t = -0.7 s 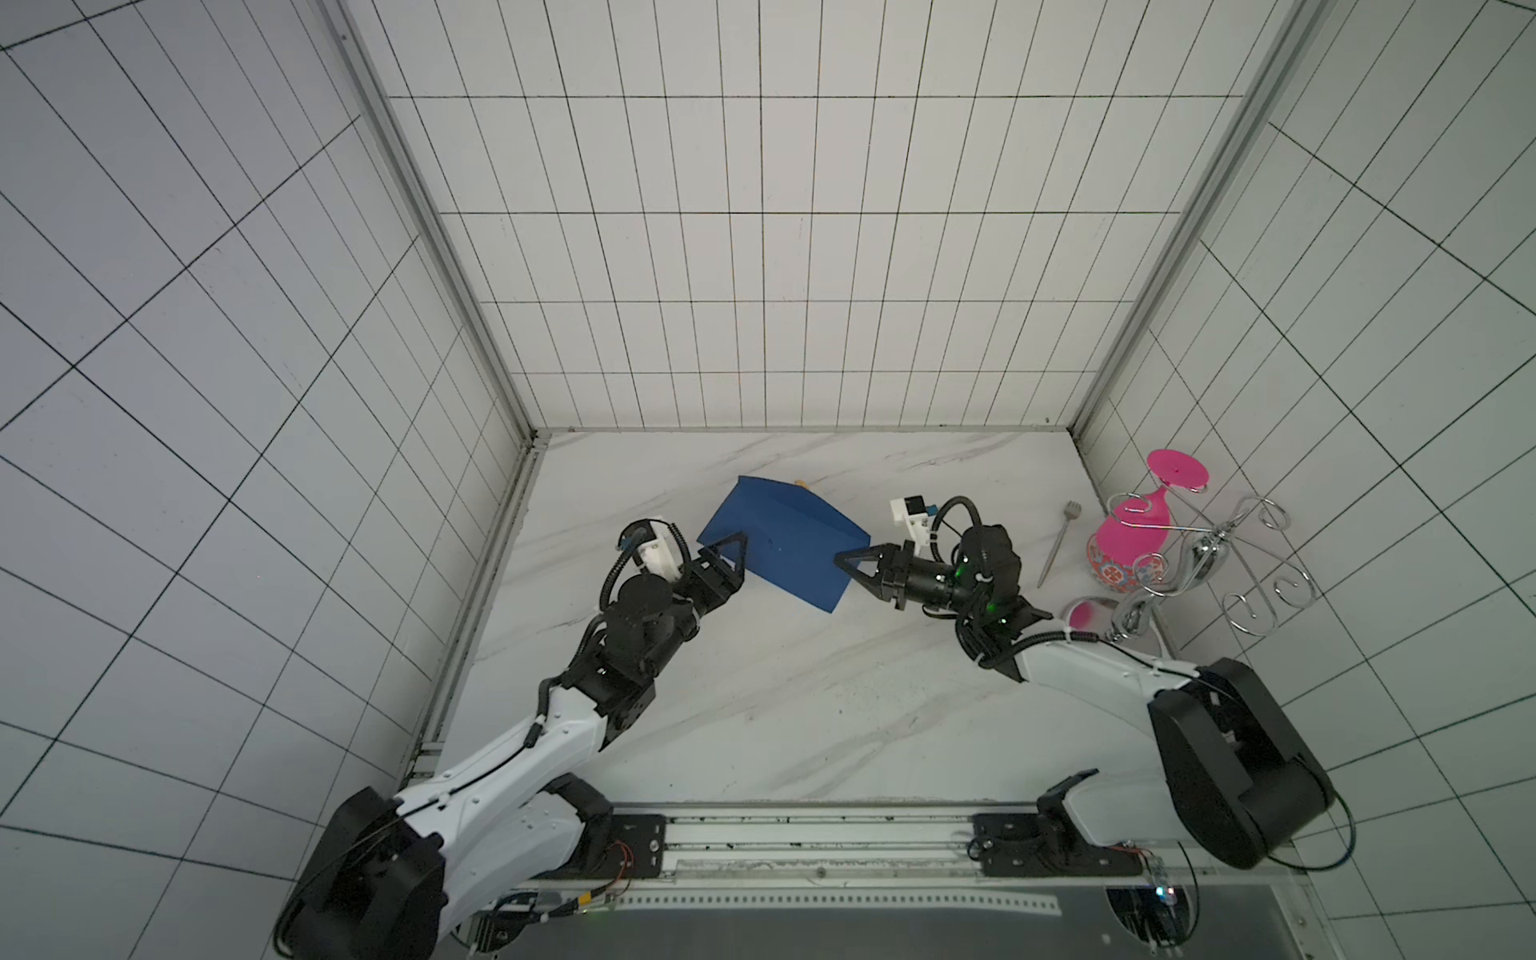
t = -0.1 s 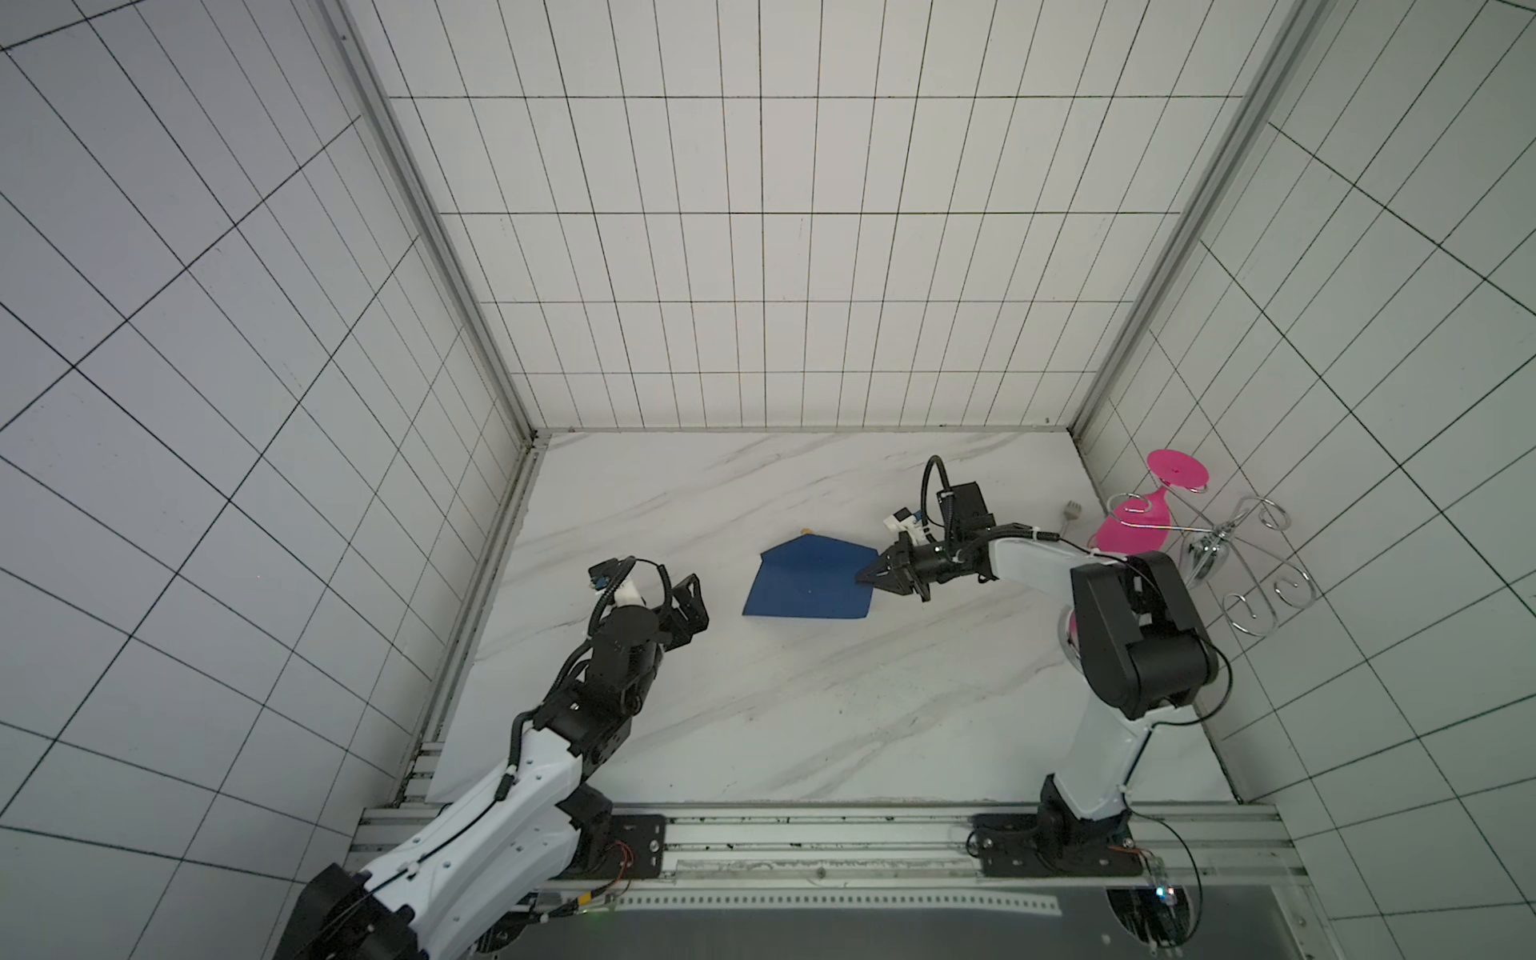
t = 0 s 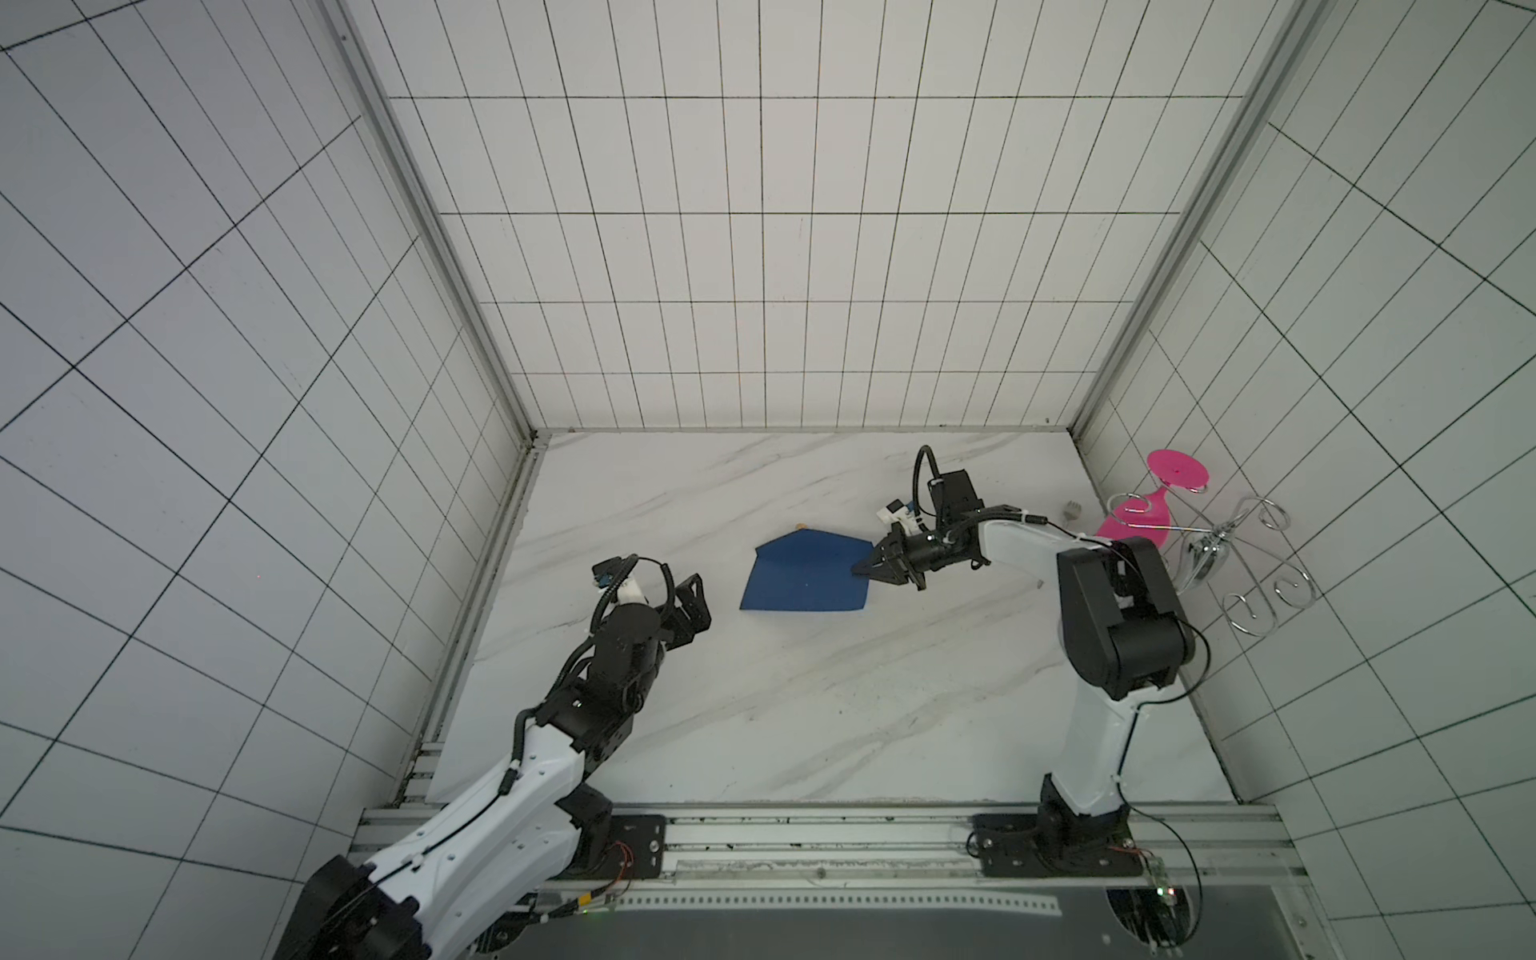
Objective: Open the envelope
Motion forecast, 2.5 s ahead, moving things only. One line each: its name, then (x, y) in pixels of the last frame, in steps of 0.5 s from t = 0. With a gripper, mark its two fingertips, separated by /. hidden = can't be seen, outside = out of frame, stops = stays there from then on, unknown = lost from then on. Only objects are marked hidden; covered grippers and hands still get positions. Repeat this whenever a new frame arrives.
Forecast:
robot's left gripper: (645, 600)/(697, 578) (659, 593)/(710, 576) (632, 546)/(693, 535) (598, 549)/(659, 541) (558, 557)/(615, 539) (571, 549)/(628, 534)
robot's right gripper: (853, 570)/(854, 571) (879, 554)/(924, 576) (952, 515)/(1016, 514) (995, 556)/(1057, 565) stops

